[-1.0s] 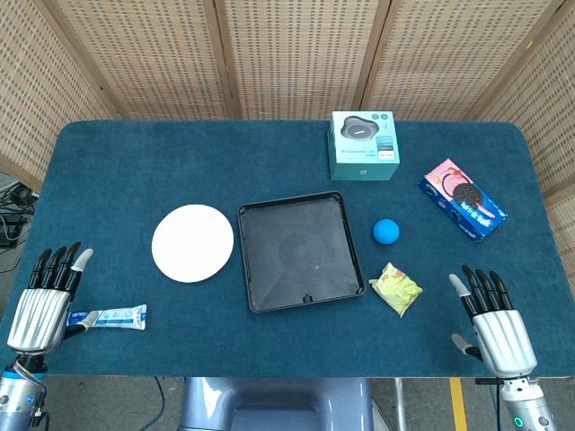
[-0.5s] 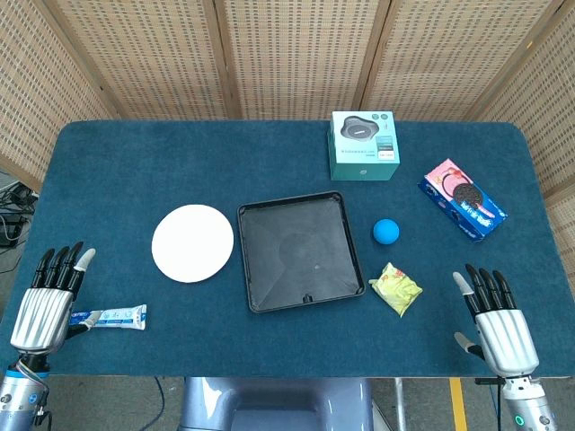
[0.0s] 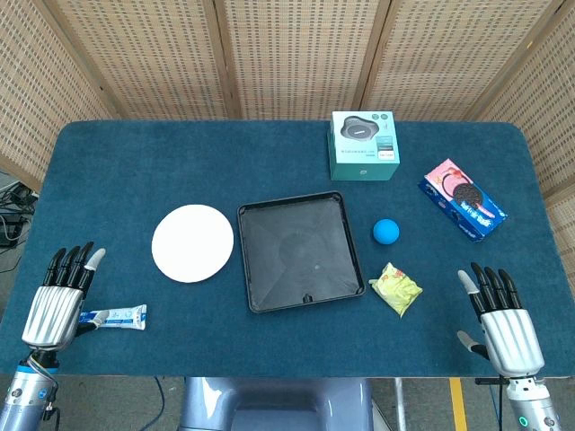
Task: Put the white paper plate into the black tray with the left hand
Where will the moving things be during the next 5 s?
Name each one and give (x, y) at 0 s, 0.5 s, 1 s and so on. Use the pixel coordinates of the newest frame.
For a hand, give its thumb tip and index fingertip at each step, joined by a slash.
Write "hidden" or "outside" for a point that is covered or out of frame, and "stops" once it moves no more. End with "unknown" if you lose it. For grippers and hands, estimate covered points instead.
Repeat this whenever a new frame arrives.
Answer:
left robot hand: (107, 312)/(103, 250) (133, 303)/(138, 244) (156, 290)/(169, 244) (169, 288)/(186, 248) (174, 284)/(189, 252) (176, 282)/(187, 259) (181, 282)/(190, 261) (182, 280)/(189, 266) (183, 277)/(186, 268) (185, 271)/(189, 263) (192, 265)/(195, 258)
right robot hand: (458, 332)/(459, 272) (462, 331)/(465, 270) (463, 330)/(467, 269) (464, 330)/(469, 268) stops

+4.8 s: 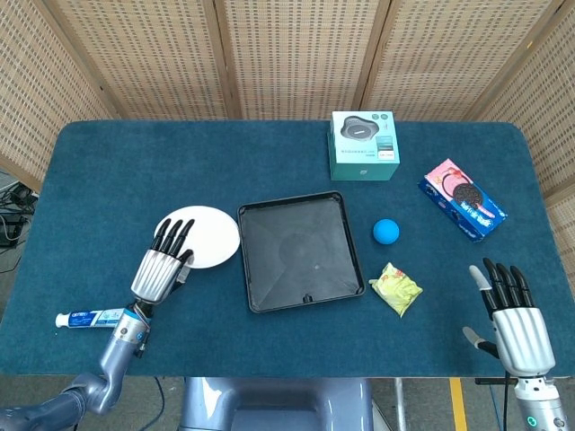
white paper plate: (197, 237) (200, 233) (213, 222) (234, 216) (274, 217) (296, 231) (303, 239) (297, 242) stops
left robot hand: (189, 268)/(191, 260) (197, 262)/(200, 255) (214, 251)/(218, 244) (241, 242)/(245, 235) (266, 245)/(270, 238) (285, 255)/(289, 248) (290, 267)/(296, 260) (273, 268)/(302, 233) (245, 270)/(267, 227) (202, 276)/(216, 225) (125, 297)/(123, 236)
right robot hand: (464, 328)/(470, 267) (467, 326)/(474, 265) (474, 322)/(485, 261) (485, 318)/(501, 256) (496, 314)/(517, 252) (500, 312)/(520, 251) (499, 313)/(519, 252) (495, 314)/(515, 253) (490, 318)/(506, 257) (483, 323)/(496, 260) (474, 327)/(482, 264)

